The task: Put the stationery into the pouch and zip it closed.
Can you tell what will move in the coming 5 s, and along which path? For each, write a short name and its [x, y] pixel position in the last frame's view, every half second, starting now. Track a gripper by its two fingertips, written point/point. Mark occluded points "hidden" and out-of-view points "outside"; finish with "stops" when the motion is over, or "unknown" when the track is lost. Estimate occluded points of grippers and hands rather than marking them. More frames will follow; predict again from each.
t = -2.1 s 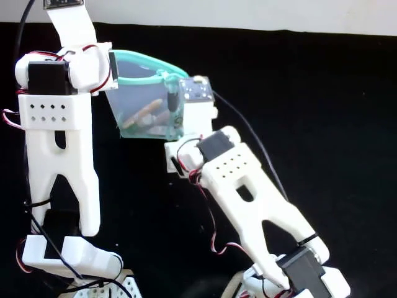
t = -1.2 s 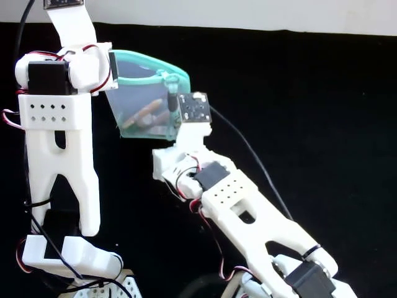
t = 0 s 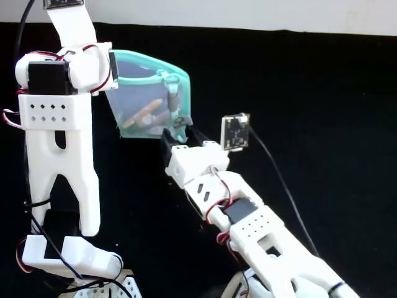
right gripper: [165, 129]/[189, 125] [171, 126]/[193, 125] [174, 125]/[194, 125] [167, 127]/[182, 129] [166, 127]/[175, 130] [180, 143]/[187, 144] [190, 141]/[197, 140] [195, 116]/[202, 115] [206, 72]/[213, 71] [221, 24]/[229, 23] [237, 4]/[244, 4]

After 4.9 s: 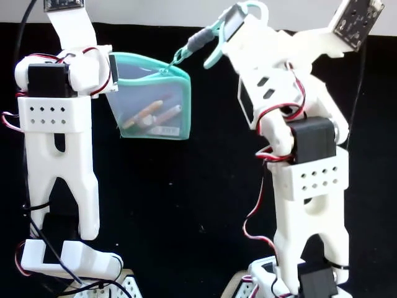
translucent mint zipper pouch with stationery: [148, 97] [151, 94] [165, 93] [187, 94] [197, 95] [197, 95] [199, 92] [201, 90] [204, 101] [214, 124] [206, 125]
left gripper: [110, 74]/[107, 70] [114, 68]/[111, 64] [127, 56]/[107, 54] [125, 47]/[95, 46] [136, 68]/[107, 65] [152, 92]/[126, 88] [162, 98]/[139, 95] [169, 92]/[147, 90] [169, 90]/[147, 89] [164, 87]/[141, 87] [157, 87]/[134, 87]
right gripper: [236, 5]/[244, 5] [239, 0]/[247, 0] [243, 0]/[251, 0] [246, 0]/[253, 0] [246, 0]/[254, 0] [246, 0]/[254, 0] [247, 0]/[254, 0] [239, 0]/[247, 0] [226, 0]/[234, 0] [227, 1]/[236, 0] [213, 1]/[223, 0]

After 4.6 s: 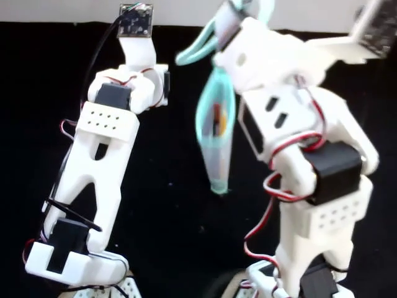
translucent mint zipper pouch with stationery: [216, 129] [204, 124] [191, 120] [182, 119] [177, 123] [172, 128] [170, 132] stops
left gripper: [163, 87]/[140, 86] [155, 88]/[133, 87] [147, 88]/[125, 88] [137, 88]/[116, 88] [125, 84]/[104, 86] [113, 81]/[92, 84] [82, 77]/[60, 82] [70, 82]/[47, 83] [81, 99]/[55, 91] [84, 132]/[58, 111] [88, 142]/[64, 115]
right gripper: [227, 1]/[236, 0] [210, 1]/[219, 0] [193, 0]/[202, 0] [180, 2]/[189, 2] [172, 7]/[181, 7] [165, 12]/[173, 13] [151, 30]/[159, 29] [145, 38]/[153, 37] [136, 50]/[145, 50] [134, 53]/[143, 53] [151, 43]/[159, 43]

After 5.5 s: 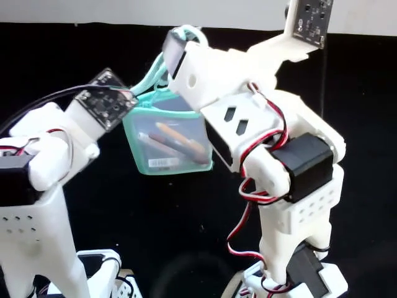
translucent mint zipper pouch with stationery: [169, 132] [171, 131] [173, 131] [175, 131] [178, 131] [182, 134] [186, 137] [185, 139] [181, 140] [177, 142] [176, 141]
left gripper: [94, 145]/[71, 116] [113, 144]/[92, 113] [126, 139]/[106, 109] [138, 134]/[119, 105] [146, 132]/[130, 107] [150, 136]/[138, 116] [154, 140]/[145, 126] [151, 143]/[145, 132] [145, 144]/[140, 135] [139, 146]/[134, 139] [137, 143]/[133, 136]
right gripper: [171, 30]/[180, 30] [180, 33]/[188, 32] [187, 36]/[195, 35] [193, 39]/[201, 38] [202, 39]/[210, 39] [213, 36]/[221, 36] [224, 32]/[233, 33] [243, 36]/[250, 35] [265, 43]/[271, 41] [288, 51]/[292, 47] [299, 54]/[302, 49]

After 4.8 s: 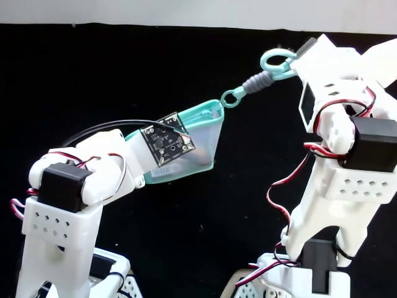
translucent mint zipper pouch with stationery: [175, 143] [177, 138] [178, 126] [169, 130] stops
left gripper: [136, 147]/[132, 140] [138, 137]/[133, 130] [147, 124]/[140, 116] [146, 118]/[138, 111] [138, 124]/[113, 114] [129, 130]/[88, 117] [92, 163]/[39, 151] [51, 194]/[35, 192] [58, 208]/[53, 206] [64, 199]/[59, 197] [69, 190]/[65, 189]
right gripper: [297, 54]/[300, 50] [301, 53]/[305, 48] [291, 74]/[298, 71] [246, 78]/[257, 75] [241, 77]/[253, 76] [236, 77]/[250, 78] [246, 101]/[258, 102] [263, 159]/[271, 160] [279, 176]/[284, 177] [270, 181]/[275, 182] [261, 187]/[266, 187]

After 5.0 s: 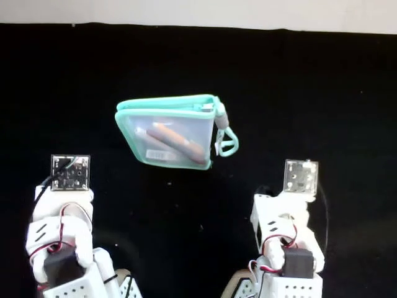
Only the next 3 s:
left gripper: [69, 190]/[65, 189] [76, 197]/[72, 196] [80, 203]/[75, 201] stops
right gripper: [261, 187]/[266, 187] [259, 196]/[264, 195] [259, 200]/[264, 199] stops

